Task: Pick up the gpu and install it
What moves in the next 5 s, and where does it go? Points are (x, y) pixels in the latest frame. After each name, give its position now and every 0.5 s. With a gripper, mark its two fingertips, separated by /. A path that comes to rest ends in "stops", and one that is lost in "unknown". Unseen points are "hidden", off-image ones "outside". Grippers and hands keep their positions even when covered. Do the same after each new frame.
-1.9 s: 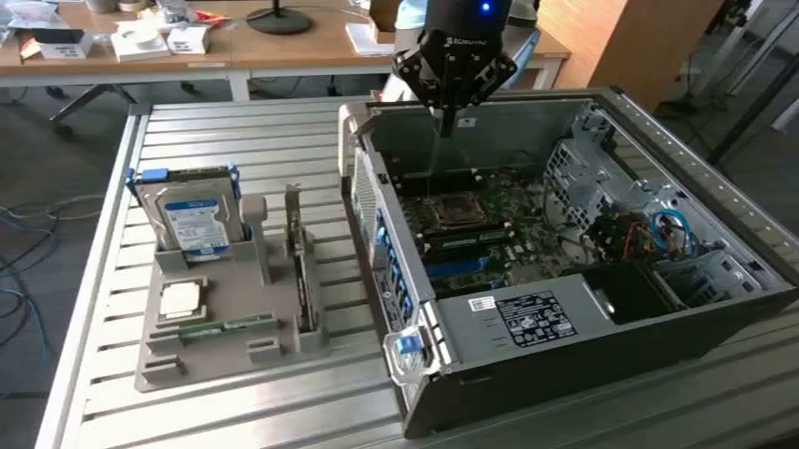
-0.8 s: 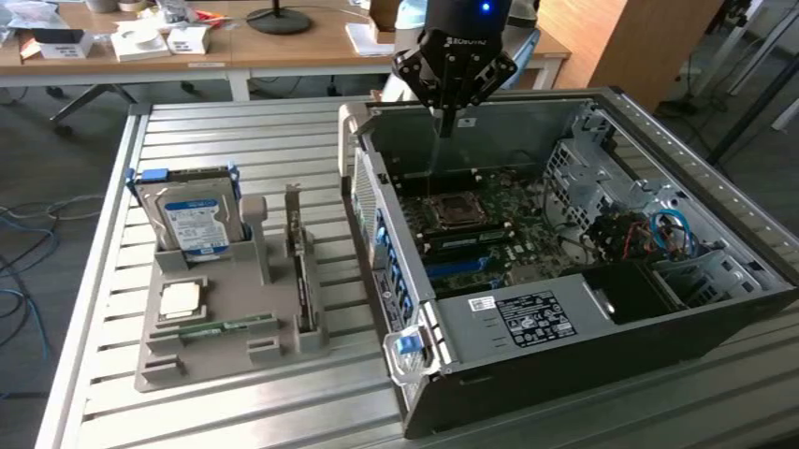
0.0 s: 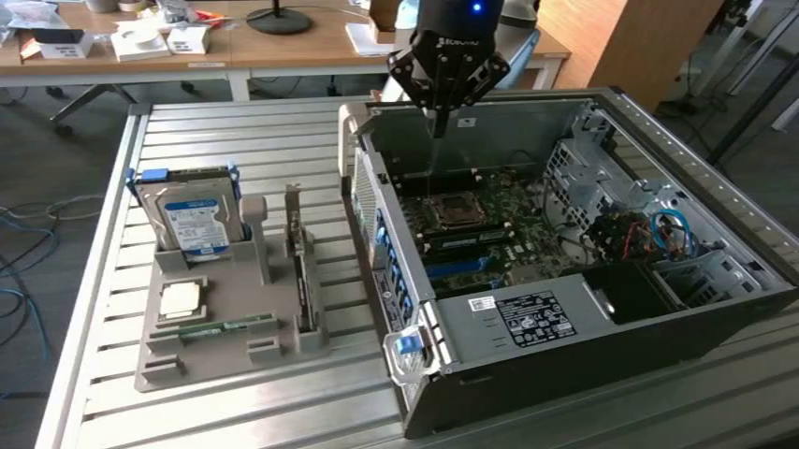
gripper: (428, 153)/(428, 153) (420, 154)/(419, 154) (410, 156)/(410, 156) (401, 157)/(401, 157) (393, 158)/(393, 158) (386, 159)/(385, 159) (378, 160)/(378, 160) (372, 161)/(371, 161) (364, 162)/(364, 162) (357, 163)/(356, 163) (349, 164)/(348, 164)

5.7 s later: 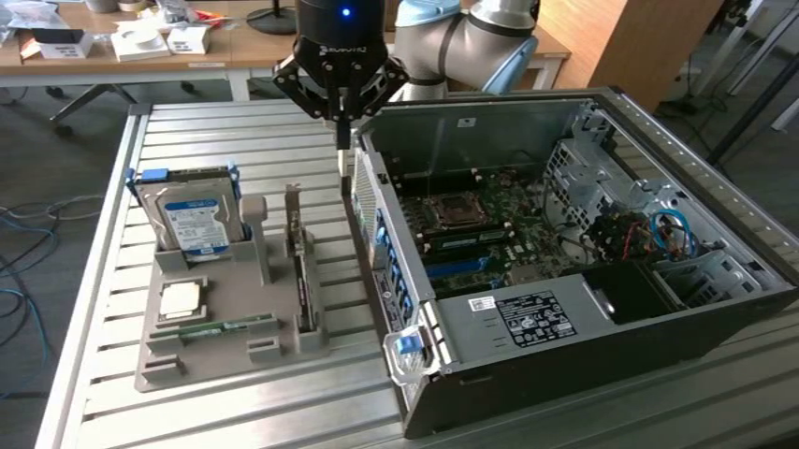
gripper: (337, 165)/(336, 165) (330, 166)/(329, 166) (324, 167)/(323, 167) (316, 168)/(315, 168) (308, 169)/(307, 169) (300, 170)/(300, 170) (300, 170)/(299, 170) (300, 170)/(299, 170) (300, 170)/(299, 170) (300, 174)/(299, 174) (300, 178)/(300, 178)

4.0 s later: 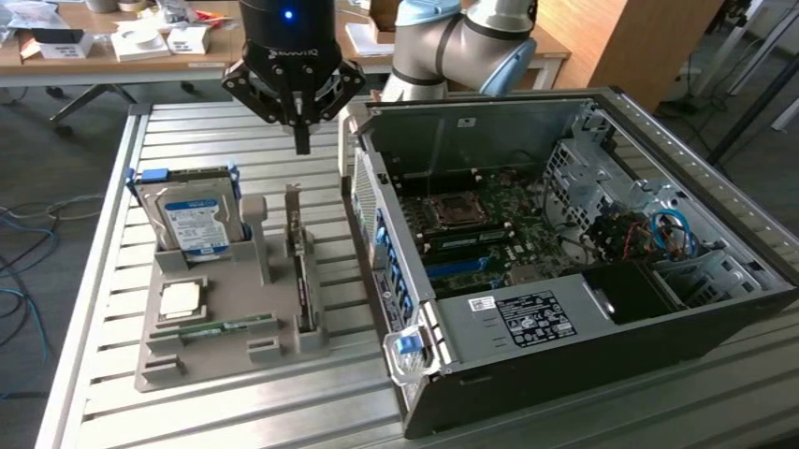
gripper: (300, 170)/(299, 170) (300, 174)/(299, 174) (300, 178)/(300, 178) (301, 183)/(301, 183) (302, 187)/(301, 187) (302, 189)/(301, 189) (302, 189)/(301, 189) (302, 193)/(301, 193) (302, 198)/(302, 198) (300, 201)/(299, 201) (290, 203)/(289, 203)

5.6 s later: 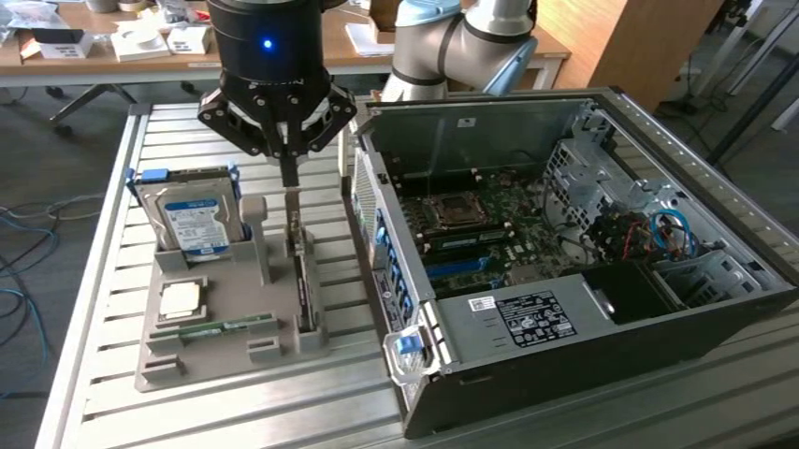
gripper: (288, 203)/(288, 203) (288, 208)/(288, 208) (288, 208)/(288, 208) (288, 208)/(288, 208) (288, 208)/(288, 208) (295, 208)/(281, 209) (301, 207)/(275, 209) (304, 209)/(272, 211) stops

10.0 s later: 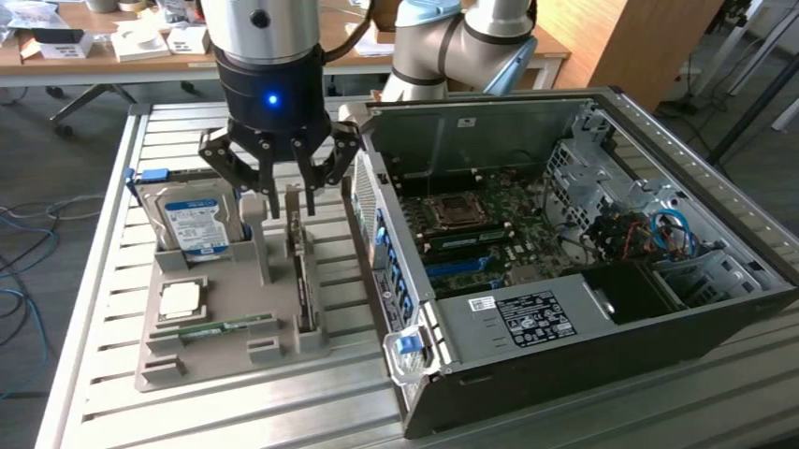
gripper: (306, 231)/(275, 233) (306, 233)/(275, 235) (306, 235)/(276, 237) (306, 236)/(276, 238) (306, 238)/(276, 241) (306, 244)/(277, 246) (307, 249)/(277, 252) (307, 253)/(278, 256) (307, 255)/(278, 258) stops

